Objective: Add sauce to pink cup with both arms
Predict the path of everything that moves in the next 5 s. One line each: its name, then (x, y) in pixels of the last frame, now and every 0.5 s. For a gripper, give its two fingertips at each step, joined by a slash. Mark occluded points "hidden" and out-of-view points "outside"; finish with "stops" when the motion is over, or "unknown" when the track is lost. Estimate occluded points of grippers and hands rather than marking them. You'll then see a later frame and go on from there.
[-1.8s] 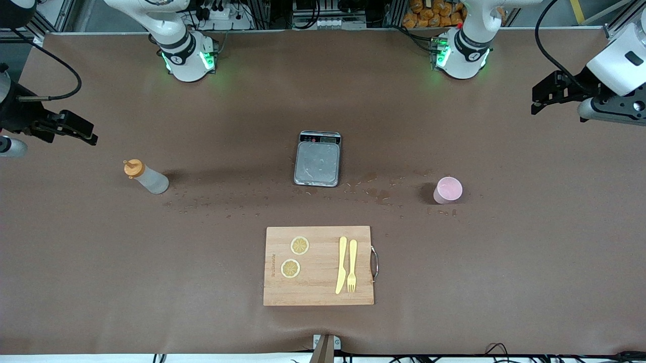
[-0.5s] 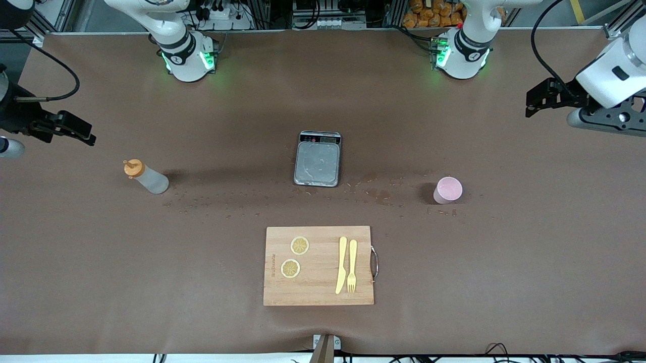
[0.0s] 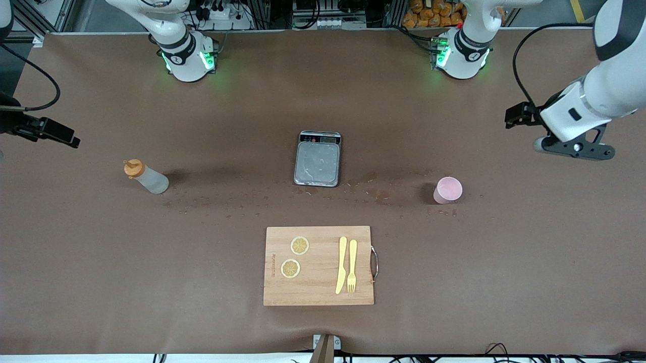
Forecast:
robot's left gripper: (508, 125)/(546, 131) (494, 146)/(529, 151) (476, 167)/(508, 173) (460, 181)/(490, 186) (450, 190)/(478, 196) (447, 192)/(474, 197) (447, 191)/(468, 195) (456, 194)/(458, 194) (460, 192)/(461, 192) (463, 193)/(464, 193) (472, 190)/(473, 190)
robot's right gripper: (39, 138)/(76, 144) (35, 135)/(67, 146) (46, 131)/(66, 148) (54, 127)/(66, 154) (66, 132)/(70, 161) (77, 132)/(76, 162) (95, 144)/(93, 172) (106, 155)/(101, 181) (118, 160)/(113, 185) (127, 163)/(123, 188) (138, 167)/(135, 192)

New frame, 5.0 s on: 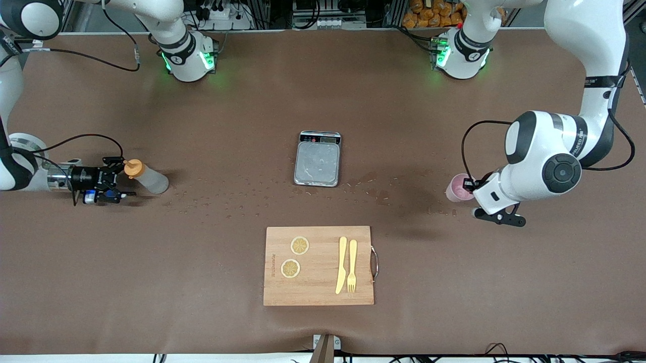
pink cup: (459, 188) (456, 187) hidden hidden hidden hidden (308, 158) stops
sauce bottle with orange cap: (148, 177) (148, 178) (149, 180) (149, 183) (149, 183) (148, 185) (146, 189) (150, 191) (162, 192) (181, 188) (206, 179)
robot's left gripper: (472, 190)/(473, 191) (468, 189)/(469, 189) (421, 179)/(422, 179) (352, 158)/(353, 158) (318, 156)/(319, 156) (314, 161)/(327, 160) (312, 167)/(340, 167) (347, 172)/(380, 172) (395, 174)/(431, 173) (446, 167)/(484, 170) (484, 140)/(525, 146)
robot's right gripper: (138, 168)/(135, 193) (146, 170)/(143, 195) (150, 171)/(148, 194) (153, 175)/(152, 189) (153, 177)/(153, 188) (151, 180)/(151, 191) (151, 183)/(151, 195) (151, 186)/(151, 199) (165, 186)/(165, 200) (180, 182)/(180, 196) (207, 171)/(207, 185)

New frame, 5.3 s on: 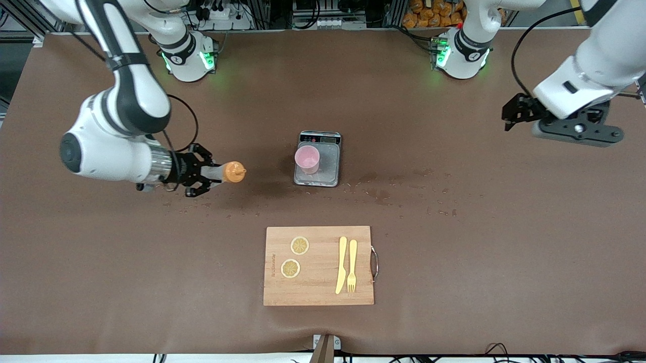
sauce bottle with orange cap: (221, 173) (248, 164) (265, 153) (268, 148) (271, 150) (273, 151) (272, 151) (266, 151) (260, 150) (231, 149) (198, 156)
robot's left gripper: (508, 128)/(550, 134) (521, 115)/(564, 119) (525, 116)/(568, 119) stops
robot's right gripper: (221, 167)/(220, 180) (242, 158)/(240, 171) (253, 146)/(250, 158) (250, 139)/(248, 151) (251, 142)/(248, 154) (254, 139)/(251, 151) (254, 141)/(252, 153) (256, 140)/(254, 152) (244, 143)/(243, 156) (219, 141)/(219, 154) (196, 150)/(197, 164)

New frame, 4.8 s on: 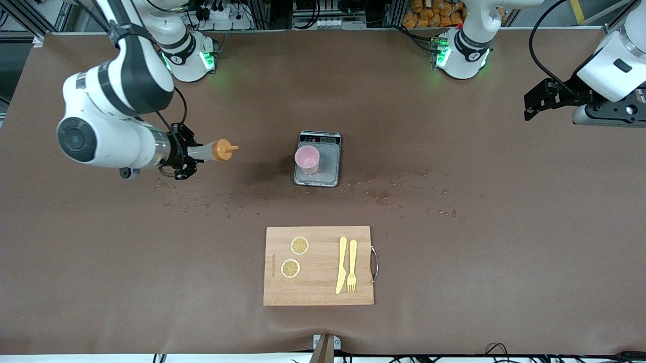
sauce bottle with orange cap: (210, 152) (180, 162) (163, 175) (154, 185) (146, 185) stops
robot's right gripper: (200, 147)/(201, 160) (179, 157)/(181, 171) (159, 172)/(161, 184) (157, 180)/(158, 192) (145, 181)/(145, 191) (150, 178)/(150, 189) (138, 179)/(137, 202) (96, 179)/(97, 204) (72, 173)/(82, 198) (86, 164)/(105, 186) (108, 157)/(132, 175)

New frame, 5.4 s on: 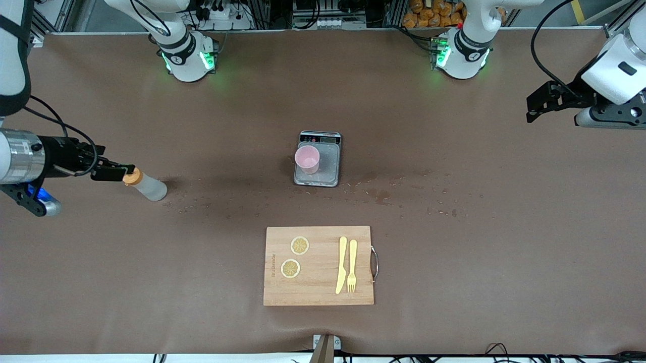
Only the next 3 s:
robot's left gripper: (530, 119)/(573, 121) (532, 120)/(576, 122) (538, 121)/(581, 122) (542, 122)/(586, 123) stops
robot's right gripper: (105, 151)/(133, 168) (74, 136)/(106, 147) (60, 129)/(95, 135) (48, 139)/(87, 141) (46, 148)/(86, 149) (38, 148)/(79, 149) (41, 145)/(81, 146)

